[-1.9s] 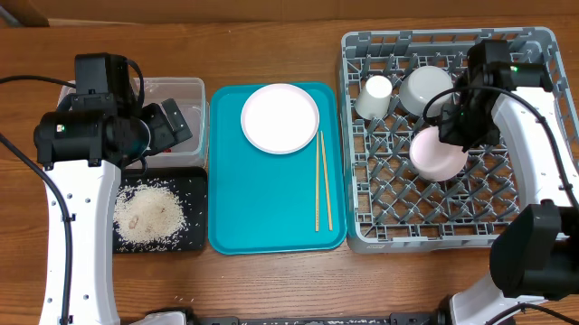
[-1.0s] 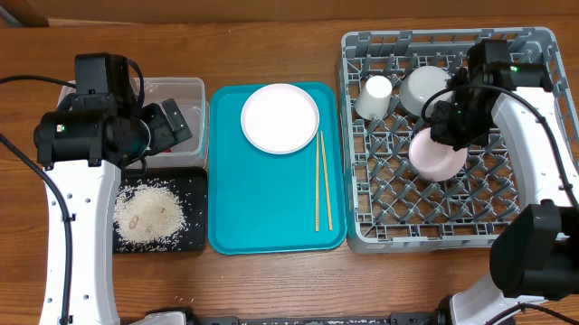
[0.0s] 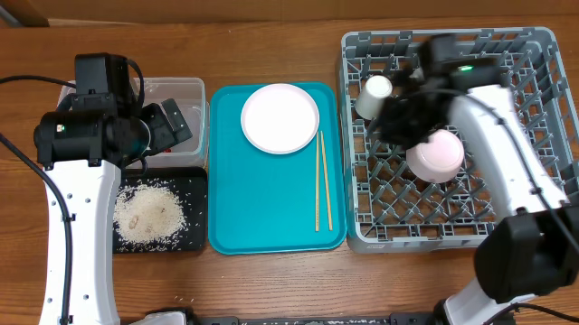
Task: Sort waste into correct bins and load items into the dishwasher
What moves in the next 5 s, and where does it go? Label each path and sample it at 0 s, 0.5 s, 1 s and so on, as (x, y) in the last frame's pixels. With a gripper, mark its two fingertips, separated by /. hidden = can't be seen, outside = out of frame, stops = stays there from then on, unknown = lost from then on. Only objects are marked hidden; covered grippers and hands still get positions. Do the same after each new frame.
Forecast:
wooden chopstick: (318, 181) (318, 181) (318, 181) (318, 181) (318, 181) (318, 181) (318, 181) (318, 181) (318, 181) (318, 181) (319, 167)
robot's right gripper: (360, 138)/(370, 141) (285, 165)/(330, 161) (296, 165)/(315, 166) (308, 182)/(319, 182) (311, 183)/(322, 184) (315, 189)/(326, 189) (315, 190)/(325, 190) (316, 194)/(326, 194) (315, 193)/(326, 194) (318, 192)/(321, 193) (321, 180)/(322, 180)

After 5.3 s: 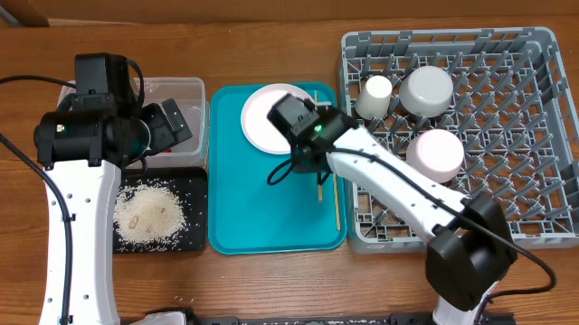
wooden chopstick: (318, 146) (362, 126) (385, 125) (384, 125) (384, 125) (398, 131) (401, 137) (398, 140) (391, 152) stops
robot's right gripper: (320, 157)/(320, 157) (364, 143)/(364, 143) (387, 141)/(388, 141) (392, 141)/(392, 141) (385, 142)/(385, 142) (403, 146)/(403, 146) (402, 152)/(402, 152) (401, 150)/(402, 150) (396, 149)/(403, 149) (336, 148)/(348, 149) (311, 165)/(327, 166)

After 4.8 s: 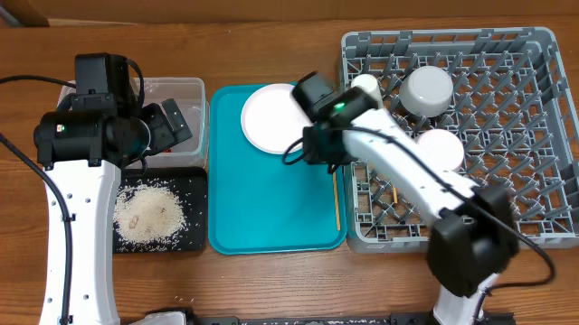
wooden chopstick: (335, 181) (330, 182) (326, 183) (322, 184) (321, 184) (326, 170) (353, 143) (383, 127) (391, 129) (389, 139) (390, 148)
robot's right gripper: (316, 157)/(332, 158) (315, 168)/(334, 170) (311, 171)/(335, 174) (312, 181)/(325, 182) (321, 184)/(321, 184) (328, 181)/(328, 181) (344, 132)/(344, 132) (390, 126)/(391, 126) (395, 123)/(398, 123) (389, 124)/(404, 124) (342, 106)/(351, 107)

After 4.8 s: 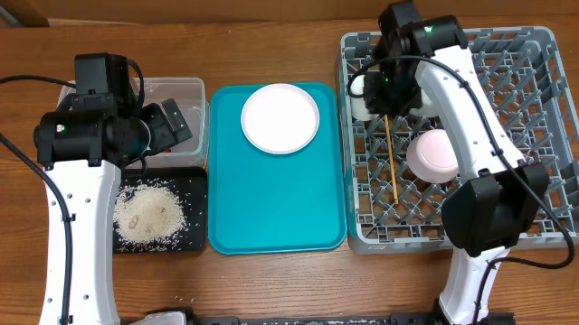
pale pink plate: (280, 118) (280, 118) (280, 118) (280, 118) (280, 118) (280, 118) (280, 118) (282, 122) (290, 132) (296, 140) (299, 139)
robot's right gripper: (368, 111)/(378, 112) (307, 121)/(316, 120) (267, 132)/(276, 129) (264, 134)/(273, 132) (252, 135)/(273, 127) (244, 130)/(266, 122) (235, 147)/(254, 139) (262, 158)/(271, 154) (273, 167)/(282, 162) (259, 156)/(272, 150) (265, 164)/(272, 161)

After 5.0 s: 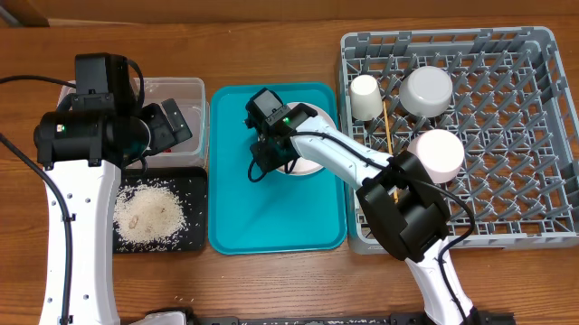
pale pink plate: (299, 139) (299, 141) (303, 123) (327, 104) (364, 93) (368, 101) (365, 116) (364, 123) (357, 135) stops
robot's right gripper: (265, 164)/(272, 161) (270, 162)/(270, 162) (254, 138)/(254, 138) (324, 84)/(324, 85) (364, 68)/(364, 68) (361, 77)/(361, 77) (359, 91)/(359, 91) (359, 93)/(361, 95) (365, 84)/(371, 90) (369, 98)/(379, 105) (408, 92)/(426, 96)

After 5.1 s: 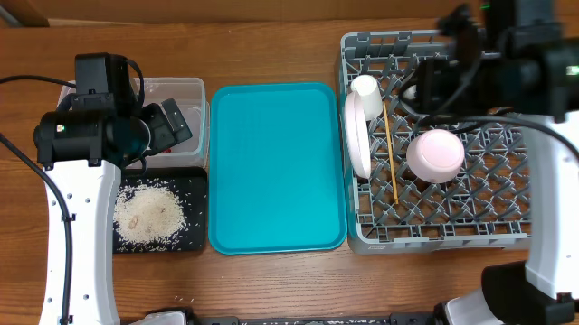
pale pink plate: (357, 135) (358, 135) (359, 142) (364, 145) (369, 130) (374, 110) (414, 99) (411, 100) (402, 108) (394, 116) (397, 118)
robot's right gripper: (393, 99)/(411, 101) (345, 122)/(364, 122) (345, 129)/(346, 129) (356, 132)/(357, 132) (369, 104)/(370, 105) (370, 85)/(370, 85) (397, 75)/(397, 75) (403, 82)/(403, 82) (392, 89)/(392, 89) (388, 100)/(388, 100) (394, 100)/(394, 100)

